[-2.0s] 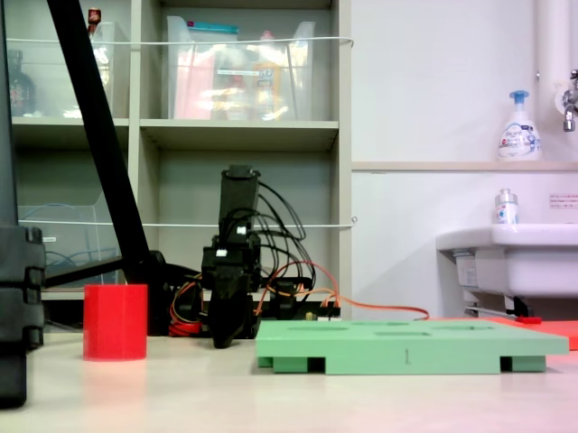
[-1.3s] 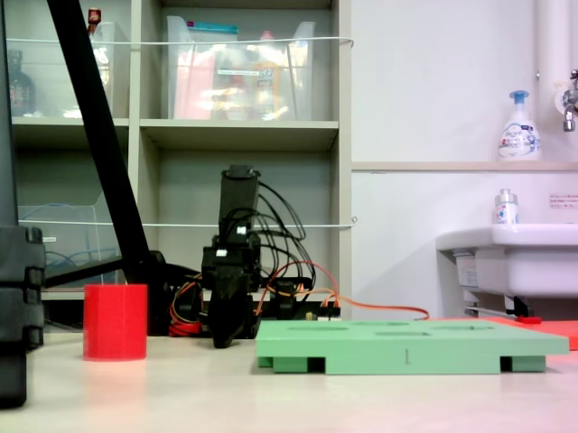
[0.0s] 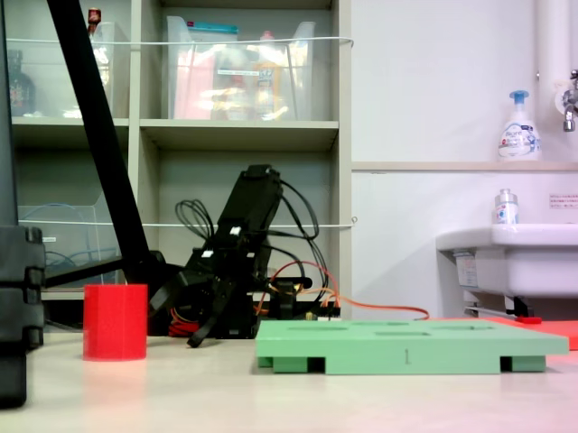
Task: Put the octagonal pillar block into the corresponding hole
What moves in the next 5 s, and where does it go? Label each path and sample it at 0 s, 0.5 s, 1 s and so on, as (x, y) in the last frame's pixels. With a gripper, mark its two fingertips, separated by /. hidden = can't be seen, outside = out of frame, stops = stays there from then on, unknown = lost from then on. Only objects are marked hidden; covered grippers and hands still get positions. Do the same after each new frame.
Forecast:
red octagonal block: (115, 322) (115, 322) (115, 322) (115, 322) (115, 322) (115, 322) (118, 320) (122, 317) (128, 307) (226, 242) (354, 275)
black robot gripper: (152, 309)/(192, 345) (156, 221)/(203, 224) (114, 207)/(198, 248) (94, 232)/(189, 283) (78, 254)/(176, 304) (63, 276)/(163, 324) (70, 284)/(162, 324) (83, 289)/(164, 318) (100, 286)/(172, 304) (197, 228)/(264, 238) (320, 271)/(384, 263)

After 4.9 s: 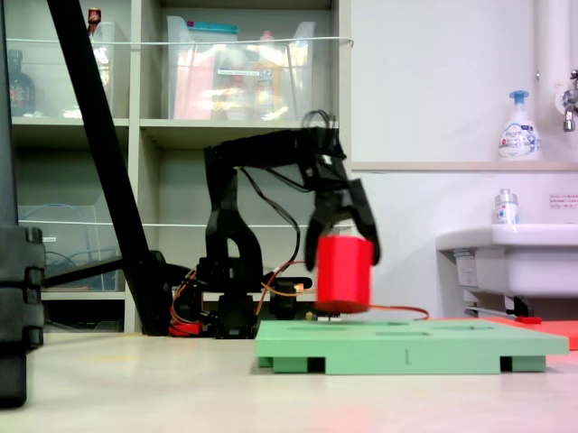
red octagonal block: (344, 274) (395, 279) (377, 269) (380, 284) (380, 286) (379, 291) (379, 295) (382, 312) (381, 317) stops
black robot gripper: (310, 269)/(375, 263) (359, 281)/(422, 262) (339, 269)/(404, 257) (344, 281)/(408, 272) (344, 283)/(407, 274) (343, 288)/(408, 281) (343, 293)/(410, 285) (349, 305)/(415, 298) (345, 296)/(408, 287) (324, 215)/(356, 204) (286, 206)/(295, 206)

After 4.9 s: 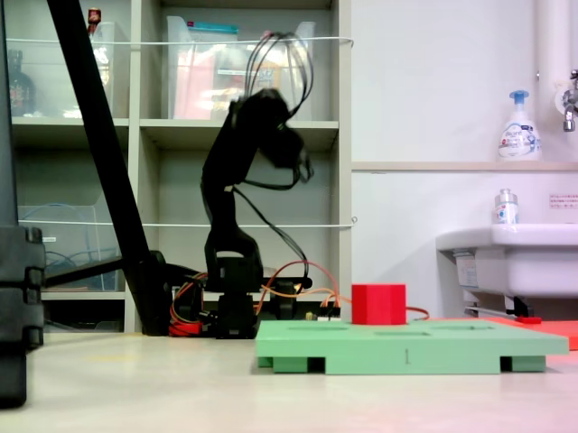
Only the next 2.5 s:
black robot gripper: (296, 180)/(307, 180) (243, 307)/(248, 310) (226, 342)/(228, 345) stops

